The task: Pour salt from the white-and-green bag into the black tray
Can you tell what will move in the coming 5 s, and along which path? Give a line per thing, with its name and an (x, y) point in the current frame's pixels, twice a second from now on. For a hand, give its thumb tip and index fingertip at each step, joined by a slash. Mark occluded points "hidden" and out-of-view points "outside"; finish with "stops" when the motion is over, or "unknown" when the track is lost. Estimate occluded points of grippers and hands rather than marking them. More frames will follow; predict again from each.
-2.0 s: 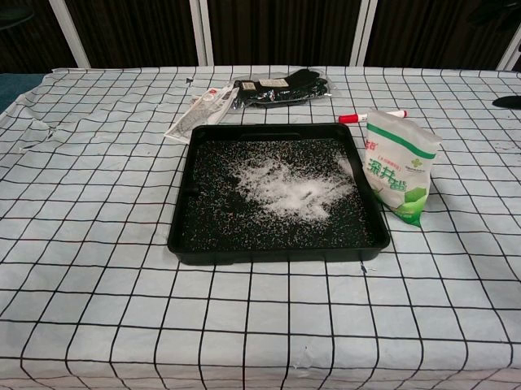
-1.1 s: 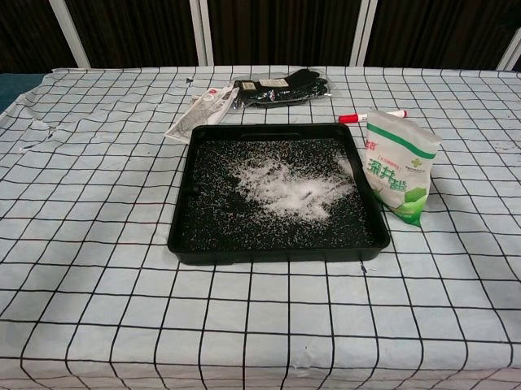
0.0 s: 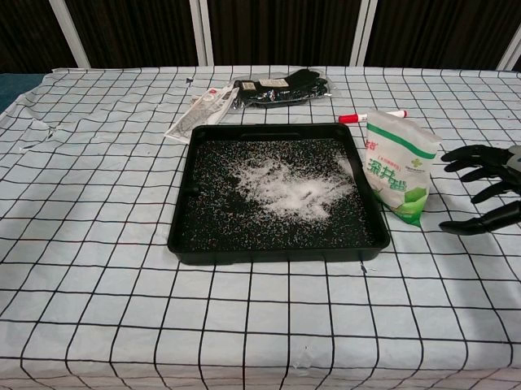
white-and-green salt bag: (399, 166) (399, 166) (399, 166) (401, 165) (418, 158) (414, 157) (418, 141) (439, 103) (386, 110) (365, 110) (363, 111)
right robot hand: (440, 226)/(442, 158) (404, 208)/(414, 145) (379, 198)/(397, 144) (378, 193)/(395, 148) (388, 188)/(401, 164) (383, 181)/(395, 163) (387, 164)/(397, 147) (412, 135)/(418, 115) (384, 149)/(376, 127) (371, 148)/(361, 127) (376, 145)/(363, 127)

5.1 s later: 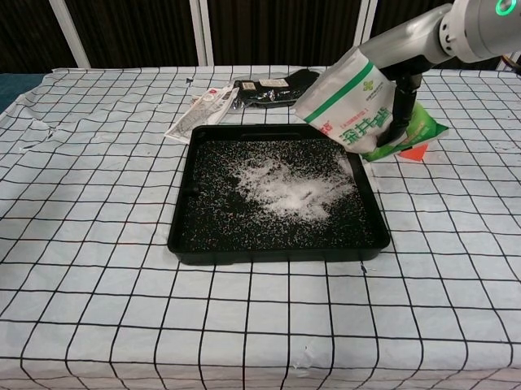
white-and-green salt bag: (364, 111) (372, 115) (373, 119) (373, 123) (367, 127) (355, 128) (348, 127) (335, 127) (310, 114) (324, 104) (367, 78)
right robot hand: (378, 144)/(364, 127) (388, 142)/(371, 128) (389, 144)/(373, 131) (390, 144)/(373, 133) (384, 147)/(367, 136) (372, 144)/(355, 136) (366, 143)/(348, 135) (349, 149)/(334, 136) (315, 151)/(307, 131) (311, 140)/(310, 119) (340, 110)/(347, 91)

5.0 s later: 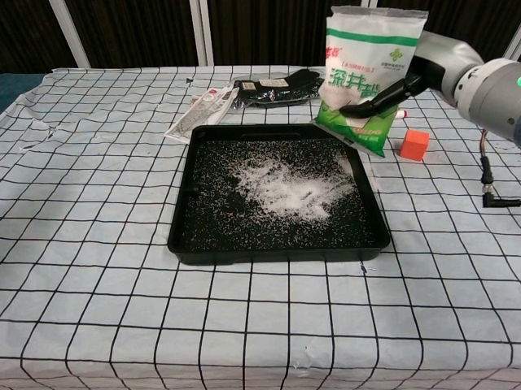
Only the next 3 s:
white-and-green salt bag: (367, 78) (425, 99) (426, 139) (416, 141) (397, 154) stops
right robot hand: (340, 110)/(347, 91) (395, 128)/(403, 109) (400, 165)/(407, 145) (392, 164)/(399, 145) (380, 172)/(386, 149) (378, 180)/(380, 116) (452, 153)/(443, 84)

